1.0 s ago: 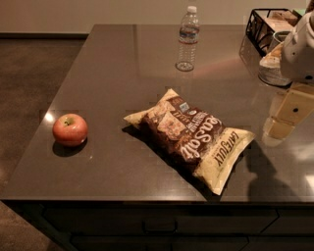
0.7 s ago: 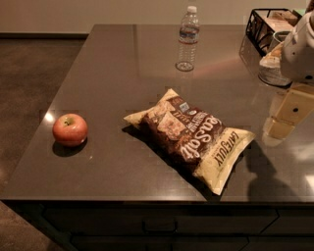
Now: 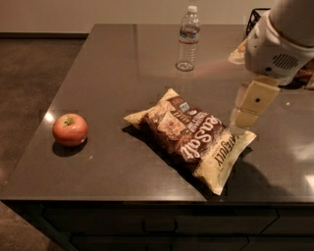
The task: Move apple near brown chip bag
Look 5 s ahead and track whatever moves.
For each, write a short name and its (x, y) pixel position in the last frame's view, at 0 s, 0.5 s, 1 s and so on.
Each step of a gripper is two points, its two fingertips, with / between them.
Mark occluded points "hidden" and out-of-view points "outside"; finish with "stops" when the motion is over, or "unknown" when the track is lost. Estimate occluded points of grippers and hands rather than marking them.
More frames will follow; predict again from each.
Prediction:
red apple: (70, 130) (70, 130) (70, 130) (70, 130) (70, 130) (70, 130) (70, 130) (70, 130) (69, 127) (87, 114) (106, 105)
robot gripper: (236, 132)/(230, 60) (198, 131)/(191, 63) (160, 130)/(152, 66) (133, 136)/(123, 76) (110, 139)/(100, 82) (97, 148)/(89, 92) (84, 156)/(78, 101) (74, 150)/(71, 117) (71, 145)/(69, 120) (88, 131)/(86, 107) (106, 121)/(105, 98)

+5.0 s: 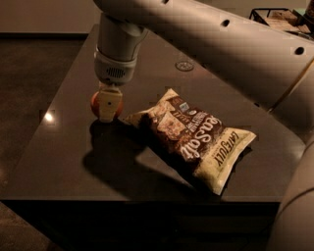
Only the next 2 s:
red apple: (106, 105) (121, 100) (132, 97) (137, 98) (142, 99)
robot gripper: (106, 121)/(105, 98) (118, 115)/(120, 93) (128, 110)/(131, 90) (132, 111)/(136, 91) (136, 112)/(141, 93)

